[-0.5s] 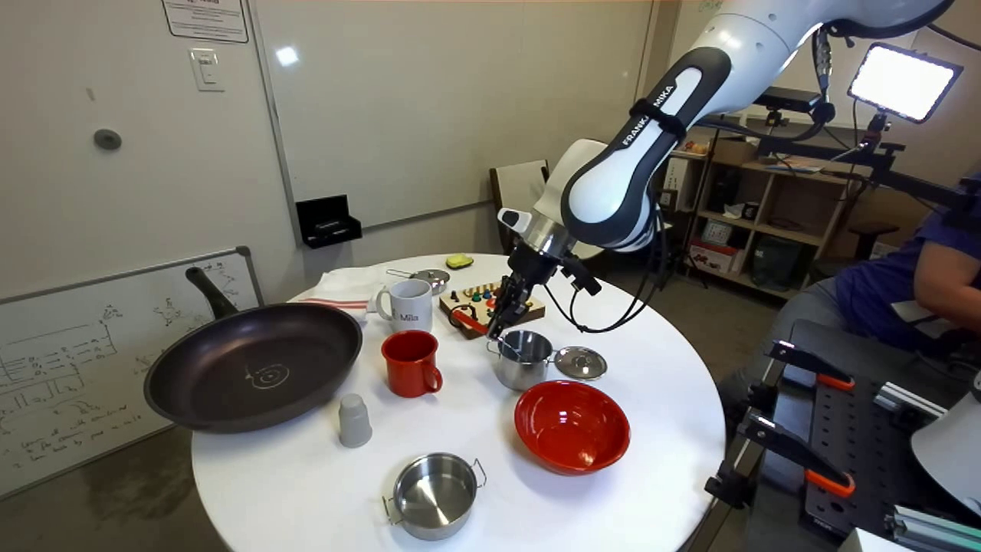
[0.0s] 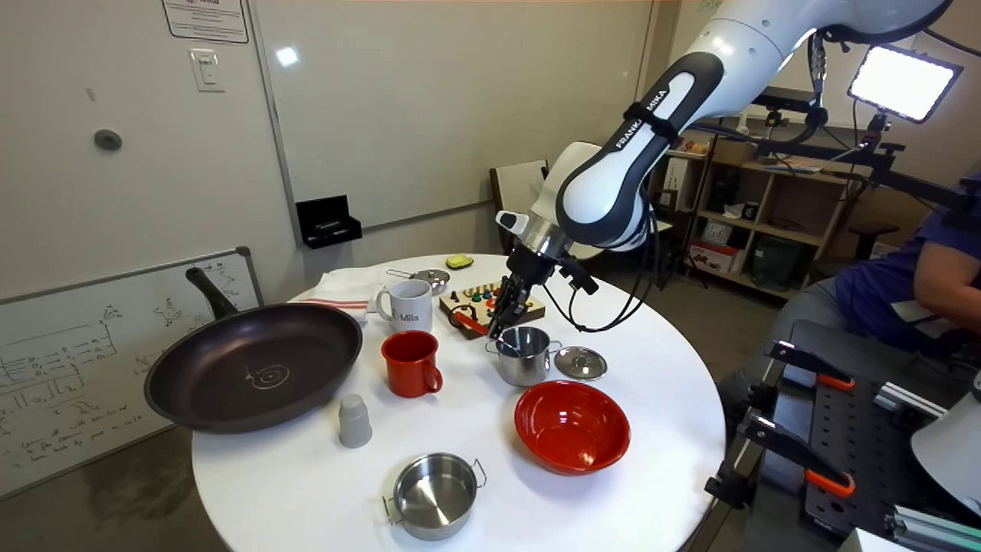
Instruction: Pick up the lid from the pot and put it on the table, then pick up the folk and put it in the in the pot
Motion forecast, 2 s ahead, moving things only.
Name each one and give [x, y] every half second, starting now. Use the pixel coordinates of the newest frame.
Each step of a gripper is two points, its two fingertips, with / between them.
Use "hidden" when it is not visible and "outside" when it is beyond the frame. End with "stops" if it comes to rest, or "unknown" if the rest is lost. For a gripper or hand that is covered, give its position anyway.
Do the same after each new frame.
gripper: [489, 333]/[490, 338] [490, 332]/[492, 340] [493, 324]/[498, 345] [497, 293]/[501, 319] [550, 261]/[553, 278]

